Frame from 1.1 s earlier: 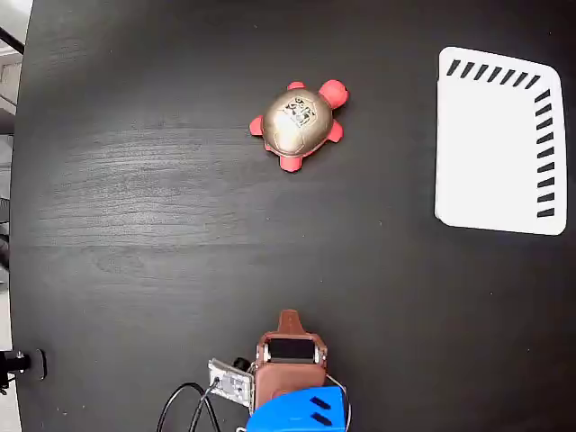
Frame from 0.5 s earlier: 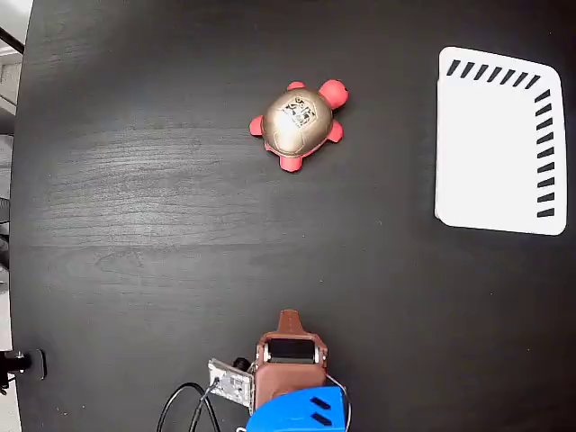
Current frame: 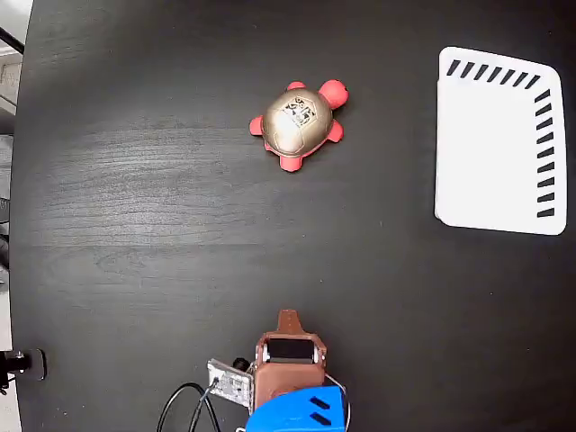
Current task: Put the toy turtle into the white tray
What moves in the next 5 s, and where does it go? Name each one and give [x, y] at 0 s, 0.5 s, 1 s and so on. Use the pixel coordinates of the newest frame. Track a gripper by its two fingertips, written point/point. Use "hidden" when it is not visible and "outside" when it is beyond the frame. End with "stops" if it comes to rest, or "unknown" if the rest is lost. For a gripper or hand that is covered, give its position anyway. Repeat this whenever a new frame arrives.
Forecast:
red toy turtle with gold shell: [299, 122] [299, 122] [299, 122] [299, 122] [299, 122] [299, 122] [299, 122] [298, 121] [298, 121] [327, 125] [386, 132]
brown gripper on blue arm: [288, 311]/[288, 319] [279, 293]/[280, 301] [288, 246]/[288, 255] [310, 190]/[312, 202] [303, 150]/[316, 177] [288, 114]/[315, 161] [280, 97]/[316, 151] [278, 98]/[315, 149] [279, 99]/[316, 147] [313, 101]/[342, 150] [382, 106]/[395, 159]

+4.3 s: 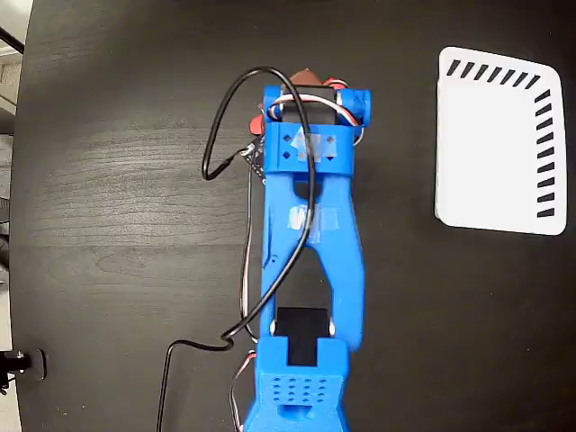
red toy turtle with gold shell: [300, 121] [359, 129] [418, 136] [476, 143] [511, 141] [499, 135] [488, 143] [483, 149] [484, 157] hidden [484, 157]
brown gripper on blue arm: [282, 99]/[317, 146] [350, 104]/[370, 155] [418, 108]/[424, 164] [484, 113]/[475, 173] [527, 117]/[498, 168] [514, 111]/[485, 163] [503, 120]/[474, 170] [518, 105]/[475, 172] [516, 117]/[487, 164] [448, 94]/[438, 121] [303, 161]/[299, 188]

